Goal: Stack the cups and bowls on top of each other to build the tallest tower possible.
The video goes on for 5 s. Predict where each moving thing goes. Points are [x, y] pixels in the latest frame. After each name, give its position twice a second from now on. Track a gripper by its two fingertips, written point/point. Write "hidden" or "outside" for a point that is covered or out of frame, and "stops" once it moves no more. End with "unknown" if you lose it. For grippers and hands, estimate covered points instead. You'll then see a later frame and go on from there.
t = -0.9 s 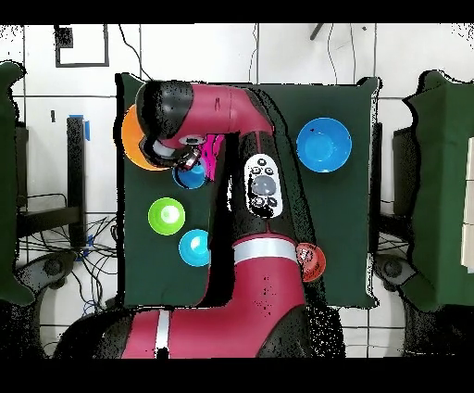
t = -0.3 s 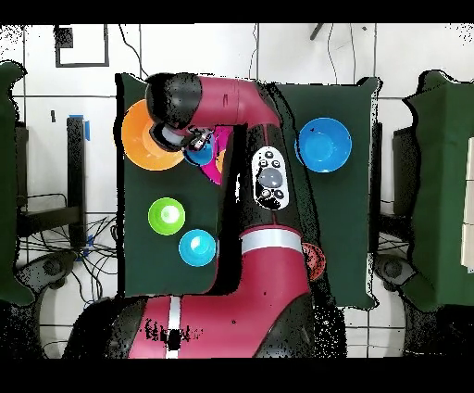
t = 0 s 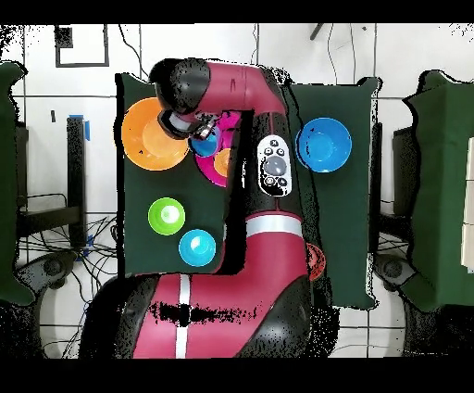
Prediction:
small blue cup: [204, 141] [211, 139] [216, 134] [220, 128] [226, 130] [225, 135] [220, 141] [222, 140] [228, 140] [225, 137] [224, 136]
black robot gripper: [195, 135]/[201, 139] [202, 132]/[208, 136] [207, 127]/[213, 131] [211, 122]/[217, 125] [216, 123]/[222, 127] [215, 128]/[221, 132] [209, 136]/[216, 139] [211, 136]/[218, 139] [215, 138]/[222, 140] [212, 135]/[225, 140] [211, 133]/[225, 139]

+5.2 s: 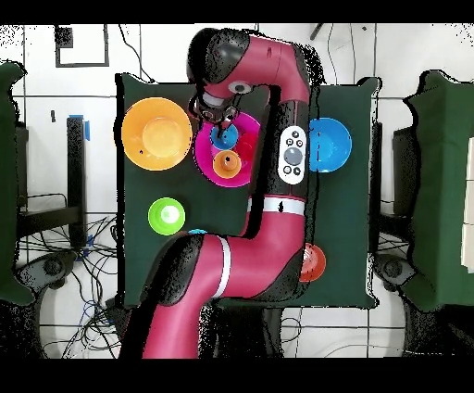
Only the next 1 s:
black robot gripper: [210, 133]/[224, 139] [211, 109]/[225, 114] [220, 83]/[235, 87]

